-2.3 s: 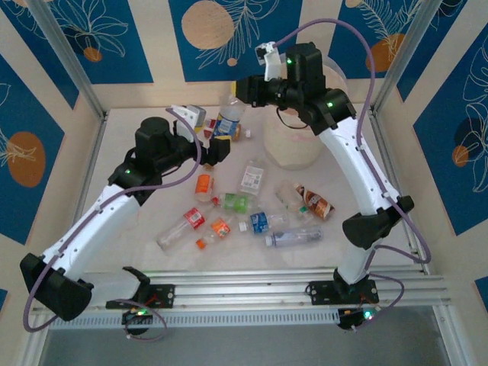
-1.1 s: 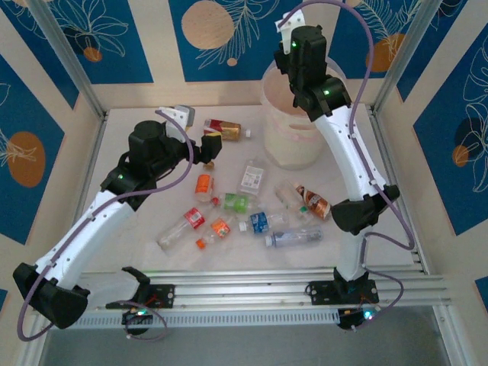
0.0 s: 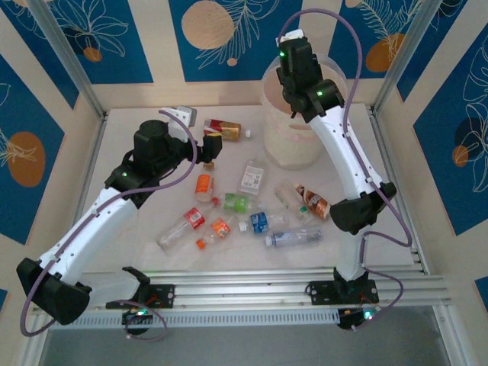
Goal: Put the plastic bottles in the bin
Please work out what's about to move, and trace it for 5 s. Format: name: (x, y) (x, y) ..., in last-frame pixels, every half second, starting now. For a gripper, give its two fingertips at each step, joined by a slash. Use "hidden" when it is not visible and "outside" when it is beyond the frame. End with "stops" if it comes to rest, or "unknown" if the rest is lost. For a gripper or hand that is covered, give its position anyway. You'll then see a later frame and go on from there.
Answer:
cola bottle with red cap and red label: (186, 224) (186, 224) (186, 224) (186, 224) (186, 224) (185, 222) (181, 216) (180, 211) (178, 204) (190, 173) (209, 138)
orange-label NFC juice bottle with gold cap: (205, 183) (205, 183) (205, 183) (205, 183) (205, 183) (204, 182) (200, 180) (196, 172) (197, 163) (207, 159) (217, 154)
robot's left gripper: (191, 126)/(219, 135) (189, 127)/(217, 135) (178, 132)/(209, 137) (161, 204)/(189, 209) (164, 217)/(191, 223) (166, 221)/(193, 227) (165, 219)/(189, 223) (170, 217)/(188, 220) (170, 208)/(187, 210) (184, 180)/(200, 181) (205, 146)/(219, 149)
robot's right gripper: (298, 64)/(309, 61) (287, 78)/(314, 69) (278, 77)/(312, 67) (283, 80)/(320, 72) (278, 84)/(315, 77) (281, 81)/(318, 74) (281, 81)/(318, 74) (280, 83)/(317, 76) (280, 88)/(316, 81) (264, 101)/(297, 96) (236, 109)/(256, 105)

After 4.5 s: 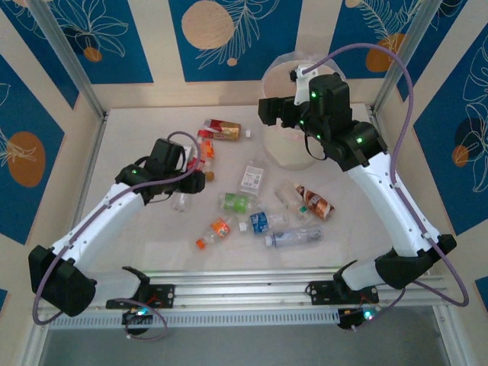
cola bottle with red cap and red label: (190, 173) (209, 138) (212, 136) (216, 133) (223, 128) (245, 110) (267, 92) (285, 78) hidden hidden hidden
orange-label NFC juice bottle with gold cap: (207, 159) (217, 154) (220, 156) (223, 157) (224, 159) (218, 160) (212, 162) (207, 163) stops
robot's left gripper: (184, 179)/(200, 181) (205, 146)/(219, 149) (215, 141)/(227, 145) (217, 140)/(229, 145) (216, 137)/(231, 144) (199, 135)/(222, 143) (194, 143)/(218, 150) (190, 149)/(215, 155) (188, 150)/(214, 156) (188, 151)/(213, 157) (186, 154)/(212, 160)
robot's right gripper: (264, 102)/(296, 96) (235, 109)/(256, 105) (218, 98)/(233, 95) (212, 98)/(226, 94) (218, 97)/(221, 96) (235, 77)/(243, 74) (276, 36)/(286, 33) (280, 41)/(290, 39) (279, 63)/(287, 61) (280, 79)/(288, 76) (278, 86)/(302, 80)

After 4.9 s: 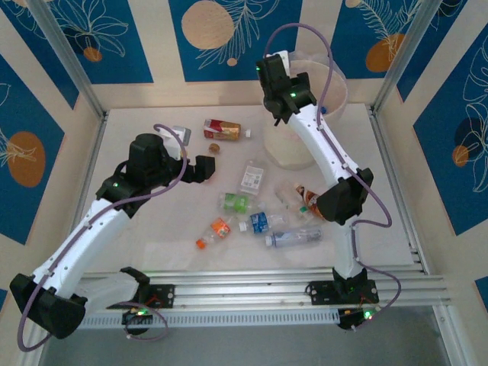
orange-label NFC juice bottle with gold cap: (206, 163) (206, 163) (206, 163) (206, 163) (205, 163) (204, 162) (204, 150) (209, 129) (222, 128) (228, 132) (236, 128)
robot's left gripper: (187, 153)/(212, 159) (181, 168)/(207, 173) (181, 165)/(208, 168) (189, 157)/(214, 160) (192, 164)/(213, 167) (198, 167)/(211, 170) (195, 154)/(208, 156) (205, 138)/(219, 142) (220, 134)/(232, 140) (229, 135)/(240, 143) (226, 130)/(245, 144)
robot's right gripper: (277, 86)/(301, 80) (270, 83)/(297, 76) (268, 80)/(304, 73) (273, 90)/(309, 84) (270, 89)/(306, 83) (269, 92)/(305, 86) (263, 97)/(298, 93) (250, 100)/(281, 97) (235, 106)/(256, 103) (225, 108)/(239, 106) (228, 107)/(237, 105)

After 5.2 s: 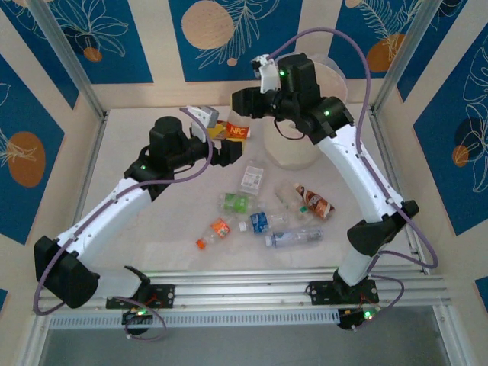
orange-label NFC juice bottle with gold cap: (239, 124) (271, 91) (290, 89) hidden (296, 108) (298, 119) (299, 126) stops
robot's left gripper: (224, 128)/(244, 141) (209, 125)/(233, 138) (204, 133)/(229, 144) (198, 136)/(224, 146) (197, 136)/(223, 147) (192, 143)/(219, 152) (191, 161)/(218, 168) (186, 192)/(212, 199) (193, 204)/(218, 213) (203, 218)/(225, 232) (202, 220)/(223, 234)
robot's right gripper: (232, 99)/(242, 97) (265, 67)/(278, 64) (292, 58)/(306, 55) (291, 62)/(303, 60) (290, 56)/(304, 53) (288, 56)/(308, 51) (274, 66)/(298, 59) (270, 82)/(305, 72) (275, 94)/(311, 86) stops

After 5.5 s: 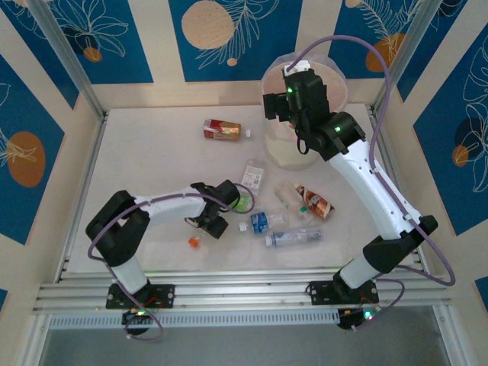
small bottle with orange cap and orange label: (210, 227) (218, 198) (226, 169) (242, 131) (266, 81) (277, 79) (284, 94) (285, 107) (285, 111) stops
robot's left gripper: (201, 220)/(216, 231) (201, 214)/(214, 223) (207, 182)/(221, 190) (236, 128)/(252, 135) (258, 75)/(275, 81) (269, 72)/(285, 76) (276, 73)/(292, 77) (275, 76)/(295, 81) (267, 74)/(293, 81) (234, 82)/(264, 89) (195, 125)/(225, 129)
robot's right gripper: (274, 97)/(309, 90) (273, 97)/(309, 91) (275, 105)/(310, 101) (283, 113)/(319, 111) (298, 116)/(335, 114) (300, 119)/(338, 118) (301, 131)/(338, 129) (316, 159)/(350, 163) (318, 187)/(348, 196) (325, 199)/(349, 212) (319, 205)/(343, 216)

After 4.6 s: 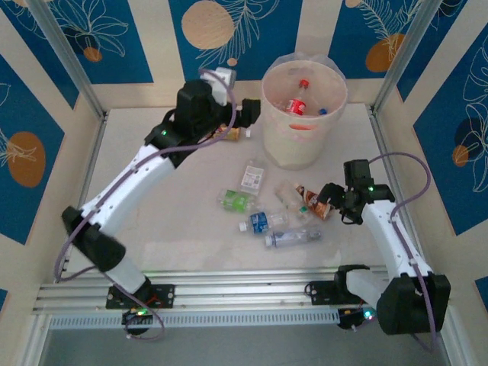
brown coffee bottle with cream cap: (315, 202) (315, 202) (315, 202) (315, 202) (316, 201) (321, 199) (328, 198) (336, 179) (345, 155) (348, 121) (324, 91)
robot's left gripper: (227, 93)/(256, 100) (192, 126)/(223, 130) (192, 127)/(222, 129) (189, 130)/(219, 133) (189, 139)/(219, 143) stops
robot's right gripper: (325, 199)/(349, 212) (317, 206)/(342, 217) (315, 196)/(339, 207) (315, 189)/(340, 198) (310, 197)/(336, 205) (310, 200)/(336, 207) (317, 199)/(336, 205) (322, 194)/(335, 199) (333, 160)/(347, 166) (335, 124)/(349, 128) (314, 99)/(329, 101)

